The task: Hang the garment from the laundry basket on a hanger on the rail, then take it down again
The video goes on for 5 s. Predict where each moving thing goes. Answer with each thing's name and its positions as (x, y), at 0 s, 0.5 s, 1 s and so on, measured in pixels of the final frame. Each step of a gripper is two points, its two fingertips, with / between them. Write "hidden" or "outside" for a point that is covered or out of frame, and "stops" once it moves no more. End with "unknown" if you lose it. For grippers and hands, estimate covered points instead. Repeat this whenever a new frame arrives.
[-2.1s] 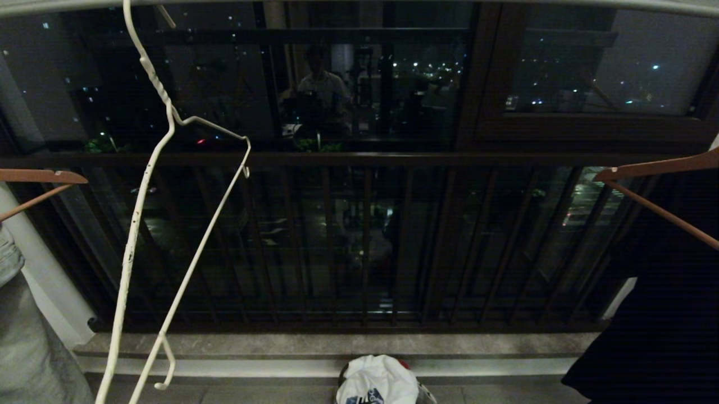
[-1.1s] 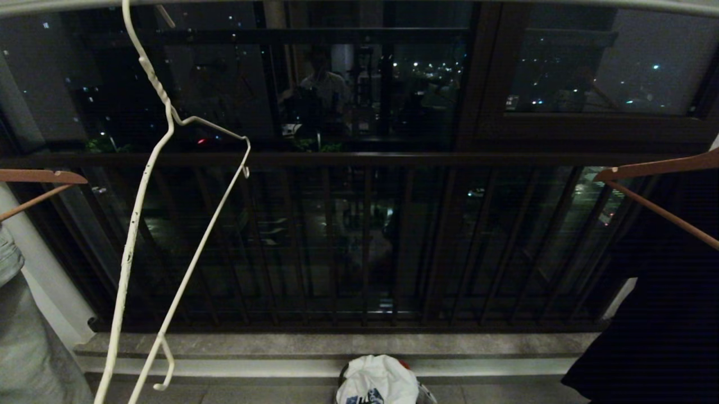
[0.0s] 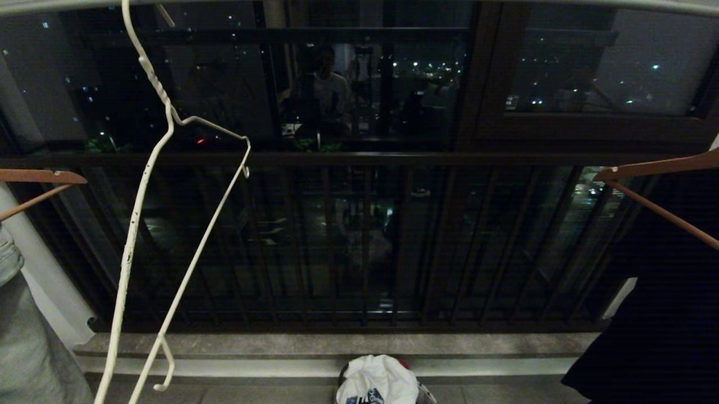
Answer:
white wire hanger: (169, 219) (169, 219) (169, 219) (183, 213) (169, 209) (123, 193) (69, 171) (65, 119) (104, 185) (162, 268) (272, 288)
robot's left gripper: outside (57, 153)/(65, 144) (131, 169)/(184, 157) (145, 211)/(225, 205) (154, 221)/(209, 218) (146, 216)/(152, 216) (83, 203)/(89, 202) (53, 166)/(59, 164) (56, 219)/(61, 219) (140, 365)/(143, 368) (237, 371)/(240, 377)

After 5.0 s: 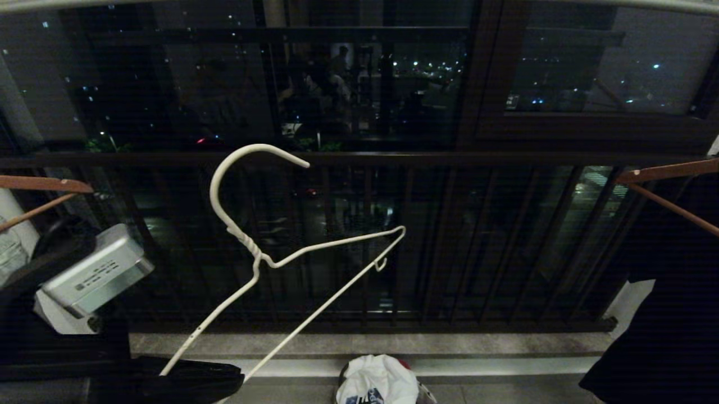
white wire hanger: (272, 288) (315, 300) (321, 290) (318, 288) (315, 287) (314, 288) (313, 289) (317, 297) (321, 304) (325, 310) (324, 309)
white printed T-shirt: (377, 391) (377, 391) (377, 390) (377, 387) (378, 383) (379, 376) (380, 369) (381, 362) (382, 354) (383, 348) (383, 347)
robot's left gripper: (237, 371)/(240, 377) (267, 378)/(270, 384) (276, 368)/(279, 373) (274, 367)/(276, 372) (272, 368)/(275, 373) (271, 371)/(273, 376) (270, 369)/(272, 375) (273, 376)/(275, 382) (280, 378)/(283, 384) stops

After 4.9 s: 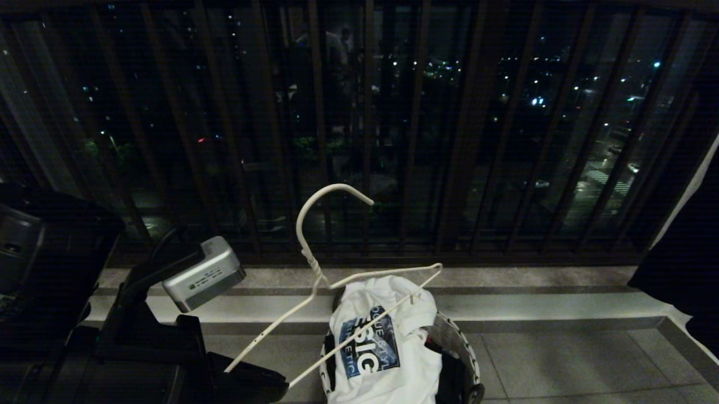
white wire hanger: (325, 310) (322, 307) (317, 294) (310, 286) (300, 272) (278, 238) (259, 213) (261, 212) (258, 212) (255, 209) (249, 205)
white printed T-shirt: (383, 348) (383, 344) (385, 336) (386, 329) stops
robot's left gripper: (282, 379)/(285, 385) (281, 378)/(284, 384) (276, 374)/(279, 379) (269, 369)/(272, 375) (265, 365)/(267, 370) (244, 322)/(247, 327) (236, 303)/(238, 307) (238, 303)/(241, 307) (236, 304)/(238, 308) (232, 303)/(235, 307) (228, 301)/(230, 305)
robot's right gripper: outside outside outside outside outside (716, 394)/(718, 393) (559, 351)/(560, 351) (477, 333)/(484, 331) (457, 319)/(489, 308) (445, 314)/(486, 298) (440, 292)/(486, 279)

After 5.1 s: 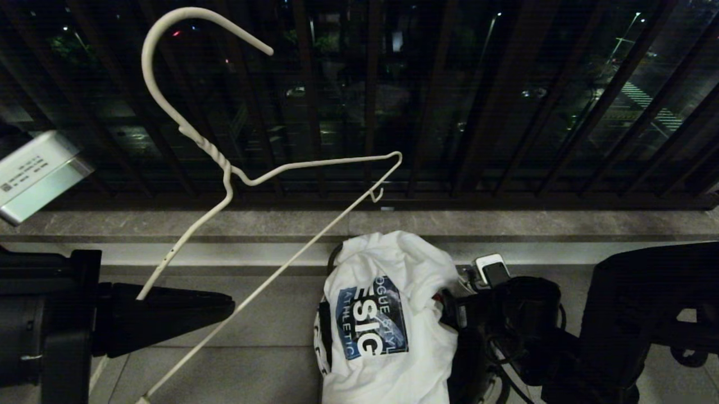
white wire hanger: (247, 203) (250, 208) (252, 212) (253, 214) (253, 214) (259, 223) (260, 224) (263, 227) (265, 230) stops
robot's left gripper: (226, 301)/(229, 305) (228, 307)/(230, 312) (228, 309)/(231, 314) (226, 309)/(228, 313) (226, 309)/(228, 314) (230, 314)/(232, 319) (232, 314)/(234, 319) (233, 317)/(235, 322) stops
robot's right gripper: (440, 289)/(488, 275) (423, 275)/(473, 262) (437, 278)/(488, 265) (445, 264)/(496, 256) (431, 283)/(480, 271) (433, 278)/(481, 266) (443, 271)/(493, 260) (448, 290)/(499, 277) (443, 286)/(493, 273) (434, 277)/(481, 263) (425, 258)/(472, 246)

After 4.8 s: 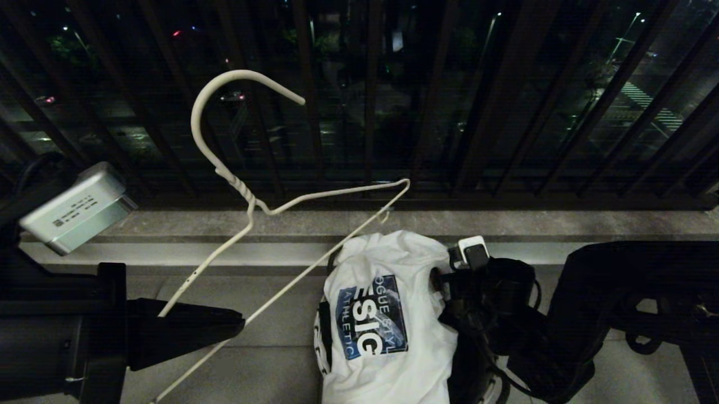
white wire hanger: (268, 232) (269, 233) (270, 237) (270, 238) (266, 234) (263, 230) (205, 196) (185, 186) (185, 187) (194, 190) (209, 194)
robot's left gripper: (237, 318)/(240, 323) (236, 318)/(239, 323) (236, 322)/(239, 327) (236, 323)/(239, 328) (232, 321)/(234, 327) (232, 322)/(234, 328) (196, 297)/(198, 303) (161, 273)/(163, 279) (162, 274)/(165, 280) (186, 284)/(189, 289) (197, 284)/(200, 289)
robot's right gripper: (429, 265)/(477, 252) (426, 251)/(473, 240) (439, 251)/(470, 243) (452, 238)/(453, 238) (443, 212)/(444, 212) (455, 197)/(456, 197) (454, 225)/(455, 225) (400, 266)/(400, 265) (388, 286)/(389, 285) (411, 249)/(412, 249) (424, 231)/(425, 231)

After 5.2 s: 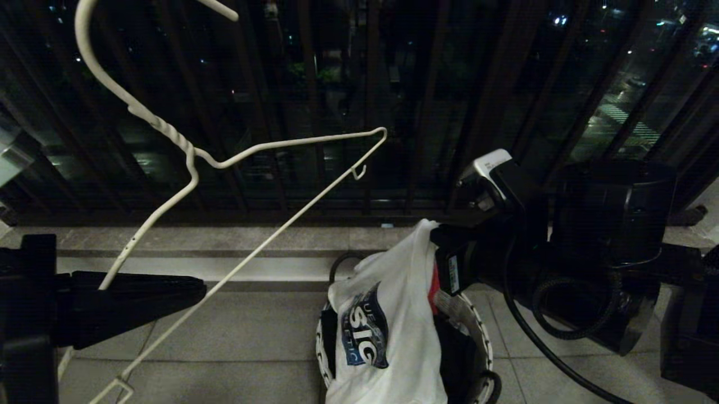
white wire hanger: (210, 194) (211, 196) (211, 197) (210, 201) (217, 211) (236, 236) (275, 260) (317, 266) (333, 245) (336, 237) (331, 233)
white printed T-shirt: (388, 330) (393, 332) (399, 333) (405, 334) (406, 333) (417, 325) (423, 320) (421, 316) stops
robot's left gripper: (197, 283)/(200, 288) (197, 284)/(200, 289) (197, 285)/(200, 289) (198, 287)/(201, 291) (197, 294)/(200, 299) (209, 299)/(212, 304) (237, 355)/(240, 361) (272, 346)/(275, 351) (297, 322)/(301, 325) (299, 308)/(303, 310) (290, 300)/(294, 302)
robot's right gripper: (425, 229)/(426, 228) (430, 222)/(431, 221) (431, 223)/(431, 222) (430, 223)/(431, 223) (432, 219)/(433, 218) (457, 201)/(458, 201) (459, 182)/(460, 182) (444, 178)/(446, 178) (439, 178)/(440, 178) (440, 177)/(442, 177) (451, 170)/(452, 170)

